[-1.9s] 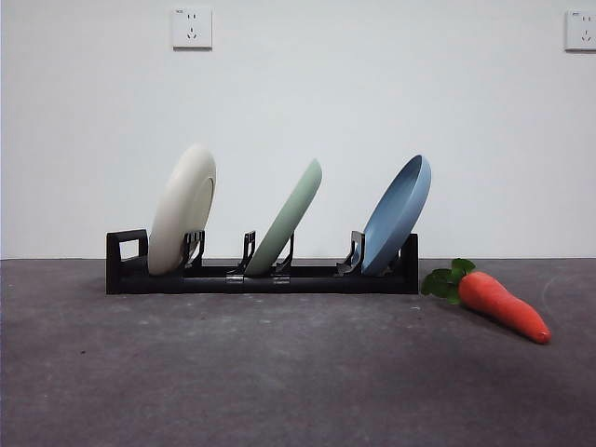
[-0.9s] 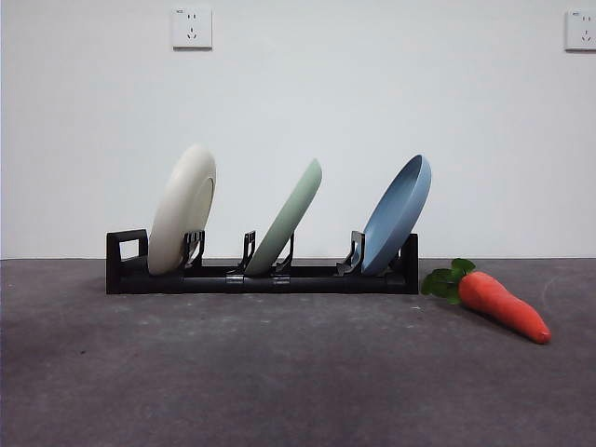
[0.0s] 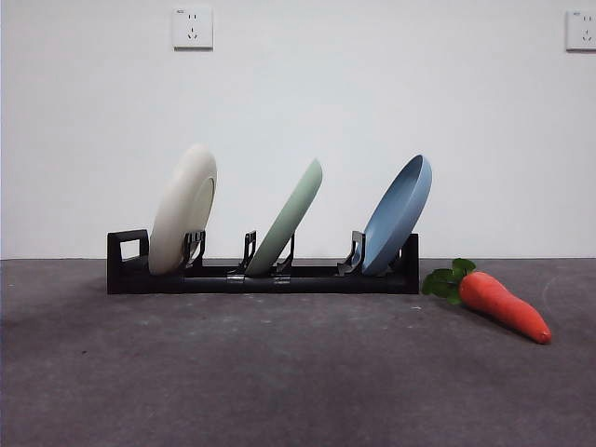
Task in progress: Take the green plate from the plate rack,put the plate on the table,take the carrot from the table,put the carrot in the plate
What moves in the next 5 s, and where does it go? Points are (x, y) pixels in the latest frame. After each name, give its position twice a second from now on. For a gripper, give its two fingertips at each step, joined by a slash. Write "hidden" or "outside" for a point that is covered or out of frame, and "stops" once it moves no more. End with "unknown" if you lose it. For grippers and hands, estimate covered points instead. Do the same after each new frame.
green plate: (283, 218) (283, 218) (283, 218) (283, 218) (283, 218) (281, 136) (264, 73) (266, 216) (287, 328) stops
left gripper: outside (246, 79)/(304, 56) (275, 159)/(331, 149) (289, 191)/(327, 190) (306, 195)/(317, 192) (306, 106)/(310, 101) (297, 42)/(300, 35) (291, 225)/(292, 212) (292, 359)/(290, 334) (303, 368)/(292, 312) outside

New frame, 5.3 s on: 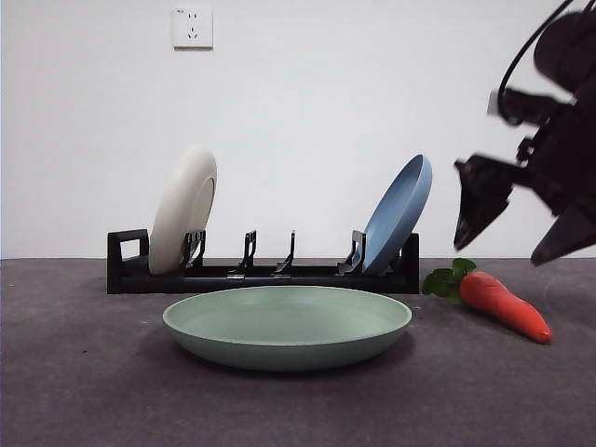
orange carrot with green leaves: (488, 300) (488, 300) (467, 245) (350, 275) (290, 302) stops
right gripper: (457, 250)/(534, 263) (450, 304)/(510, 299) (441, 251)/(475, 243) (327, 282)/(366, 273) (262, 305)/(320, 301) (333, 161)/(420, 191) outside outside outside outside outside

